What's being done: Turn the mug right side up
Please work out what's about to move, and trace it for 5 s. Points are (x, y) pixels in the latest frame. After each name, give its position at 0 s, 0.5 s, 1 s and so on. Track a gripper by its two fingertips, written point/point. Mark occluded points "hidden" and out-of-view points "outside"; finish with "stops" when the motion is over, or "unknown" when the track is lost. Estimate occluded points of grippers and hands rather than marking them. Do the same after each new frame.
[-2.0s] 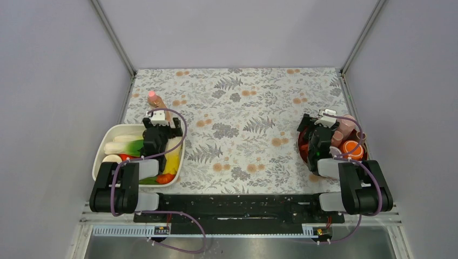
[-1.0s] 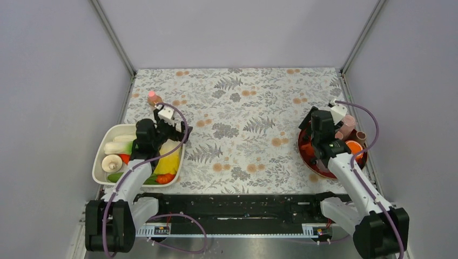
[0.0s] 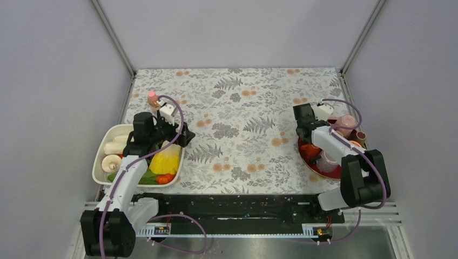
red mug: hidden hidden hidden (284, 107) (256, 97) (245, 98) (234, 97) (221, 98) (212, 107) (210, 111) (210, 111)
robot's left gripper: (179, 126)/(195, 134) (181, 125)/(196, 134) (181, 125)/(196, 134) (184, 116)/(198, 122) (217, 108)/(223, 112) (233, 104)/(235, 106) (235, 104)/(235, 104) (224, 99)/(225, 99) (213, 114)/(213, 115) (211, 111)/(214, 116) (208, 100)/(218, 112)
robot's right gripper: (306, 130)/(312, 134) (305, 135)/(310, 138) (305, 130)/(307, 131) (277, 120)/(279, 121) (253, 113)/(255, 113) (243, 117)/(244, 117) (234, 118)/(235, 117) (241, 125)/(256, 125) (277, 123)/(299, 126) (303, 131)/(324, 139) (302, 141)/(315, 146)

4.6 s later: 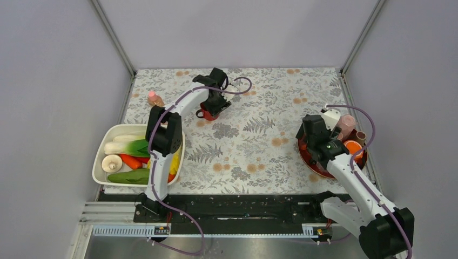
small orange mug: (309, 151) (309, 151) (309, 151) (310, 150) (310, 147) (309, 146) (310, 140) (306, 114) (269, 106) (259, 110) (250, 113)
robot's left gripper: (210, 110)/(215, 117) (207, 100)/(218, 113) (211, 114)/(220, 127) (212, 117)/(220, 129) (210, 118)/(219, 131) (211, 118)/(219, 131) (211, 119)/(219, 131) (214, 110)/(224, 126) (244, 115)/(246, 127) (259, 114)/(260, 117) (253, 115)/(253, 116)
robot's right gripper: (305, 132)/(324, 140) (302, 140)/(314, 146) (304, 141)/(314, 145) (308, 131)/(327, 140) (304, 138)/(317, 143) (302, 139)/(318, 144) (307, 138)/(318, 141) (301, 107)/(314, 111) (267, 107)/(272, 103) (255, 114)/(260, 109) (255, 118)/(268, 111)

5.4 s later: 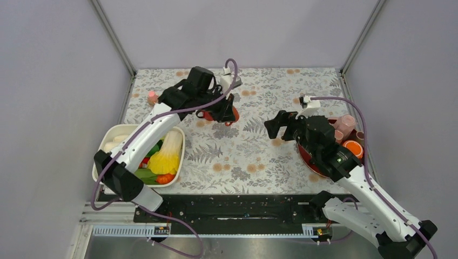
small orange mug: (230, 115) (211, 131) hidden (206, 133) stops
salmon dotted mug: (335, 138) (335, 138) hidden hidden (332, 141) (331, 140) (317, 131) (296, 118) (275, 105) (255, 103) (245, 109)
robot's left gripper: (234, 118)/(235, 119) (211, 140)/(212, 141) (207, 138)/(212, 146) (208, 128)/(216, 142) (209, 131)/(217, 145) (209, 131)/(217, 145) (210, 132)/(218, 146) (220, 121)/(228, 135) (243, 108)/(249, 117) (250, 109)/(251, 110) (244, 112)/(245, 113)
robot's right gripper: (265, 122)/(285, 120) (287, 125)/(309, 128) (316, 126)/(337, 135) (326, 139)/(345, 150) (326, 132)/(344, 140) (329, 134)/(342, 140) (322, 125)/(335, 131) (304, 113)/(316, 118) (275, 100)/(282, 102) (255, 105)/(261, 105) (258, 107)/(272, 111)

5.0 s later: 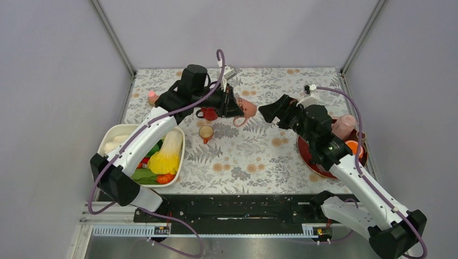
salmon dotted mug: (244, 109) (242, 114) hidden hidden hidden (233, 112) stops
mauve mug with black handle: (328, 160) (328, 160) (328, 160) (328, 160) (328, 160) (325, 156) (320, 149) (314, 141) hidden hidden hidden
robot's left gripper: (243, 112)/(244, 113) (244, 118)/(245, 120) (234, 118)/(237, 122) (229, 100)/(239, 117) (220, 121)/(228, 140) (222, 122)/(230, 141) (220, 122)/(227, 143) stops
robot's right gripper: (260, 107)/(275, 112) (293, 119)/(315, 125) (308, 124)/(330, 131) (323, 136)/(343, 147) (314, 149)/(328, 157) (331, 148)/(348, 163) (317, 138)/(334, 152) (316, 131)/(336, 140) (304, 139)/(322, 148) (306, 144)/(314, 147) (306, 133)/(308, 134)

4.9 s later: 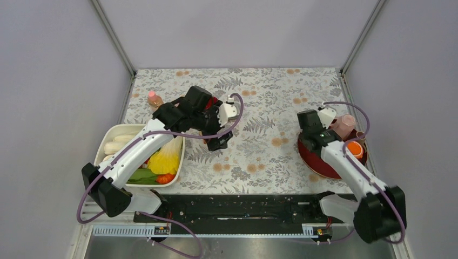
mauve mug with black handle: hidden (268, 102) (248, 104) (236, 97) (230, 127) (229, 134) hidden hidden hidden (229, 134) (229, 134)
robot's left gripper: (221, 126)/(227, 146) (229, 106)/(238, 124) (245, 112)/(247, 116) (235, 107)/(236, 108) (227, 138)/(228, 139) (228, 141)/(230, 144) (231, 130)/(237, 145) (220, 133)/(226, 151) stops
robot's right gripper: (308, 136)/(310, 137) (266, 116)/(267, 116) (246, 121)/(247, 120) (244, 124)/(257, 123) (291, 129)/(314, 135) (321, 129)/(343, 138) (337, 105)/(356, 117) (333, 108)/(350, 117) (326, 114)/(342, 122) (328, 107)/(347, 112) (320, 126)/(333, 114)

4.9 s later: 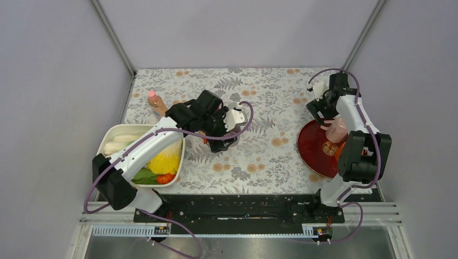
tall pink mug: (337, 130) (335, 131) (333, 134) (329, 125) (297, 109) (268, 108) (252, 112) (237, 116) (206, 145) (203, 152) (204, 152)
robot's left gripper: (222, 131)/(227, 150) (223, 131)/(228, 150) (223, 131)/(228, 150) (223, 132)/(228, 150) (224, 116)/(231, 135) (227, 105)/(232, 123) (236, 116)/(237, 120) (231, 121)/(231, 122) (199, 154)/(200, 155) (198, 157)/(198, 161) (198, 141)/(203, 163)
robot's right gripper: (319, 123)/(334, 113) (322, 132)/(331, 122) (328, 128)/(330, 125) (323, 120)/(325, 118) (304, 94)/(306, 92) (259, 97)/(262, 95) (243, 101)/(245, 99) (237, 105)/(253, 89) (260, 107)/(282, 97) (309, 102)/(334, 104) (358, 120)/(378, 133)

